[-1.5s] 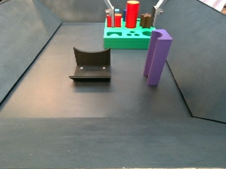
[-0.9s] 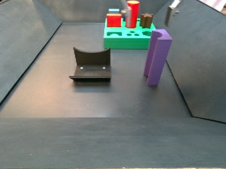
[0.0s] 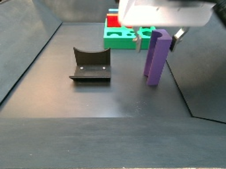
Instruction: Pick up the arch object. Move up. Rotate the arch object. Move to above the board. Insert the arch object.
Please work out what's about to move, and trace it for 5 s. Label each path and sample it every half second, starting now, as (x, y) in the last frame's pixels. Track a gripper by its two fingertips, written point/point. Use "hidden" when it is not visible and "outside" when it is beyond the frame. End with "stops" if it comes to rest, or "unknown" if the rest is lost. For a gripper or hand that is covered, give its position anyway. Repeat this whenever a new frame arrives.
purple arch block: (157, 56) (153, 56) (149, 55) (148, 46) (146, 35) (145, 23) (145, 18) (146, 15) (143, 33) (141, 47) (140, 49)
gripper: (139, 52)/(168, 51) (138, 53)/(165, 52) (144, 52)/(157, 51) (144, 50)/(156, 49) (144, 42)/(157, 42) (141, 17)/(155, 17) outside (142, 4)/(156, 5) (139, 28)/(152, 28) (131, 43)/(153, 43) (129, 29)/(158, 30)

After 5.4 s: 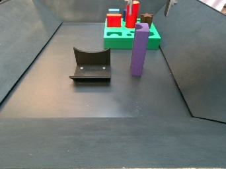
purple arch block: (140, 49) (140, 49) (140, 49) (140, 49) (140, 49) (140, 49) (140, 49) (147, 40) (161, 23) hidden hidden
gripper: (132, 14)/(163, 16) (133, 15)/(163, 20) (135, 14)/(161, 22) (139, 13)/(158, 23) (143, 13)/(153, 23) (144, 18)/(150, 30) (141, 35)/(147, 48) (148, 32)/(151, 37) (167, 11)/(171, 16) outside outside

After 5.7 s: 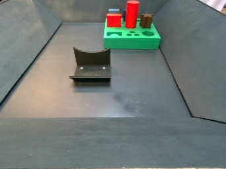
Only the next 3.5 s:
purple arch block: hidden hidden hidden hidden hidden (116, 14) (115, 18) (114, 22)
gripper: outside outside outside outside outside (111, 3)/(121, 3) (110, 6)/(119, 6) (108, 16)/(118, 16)

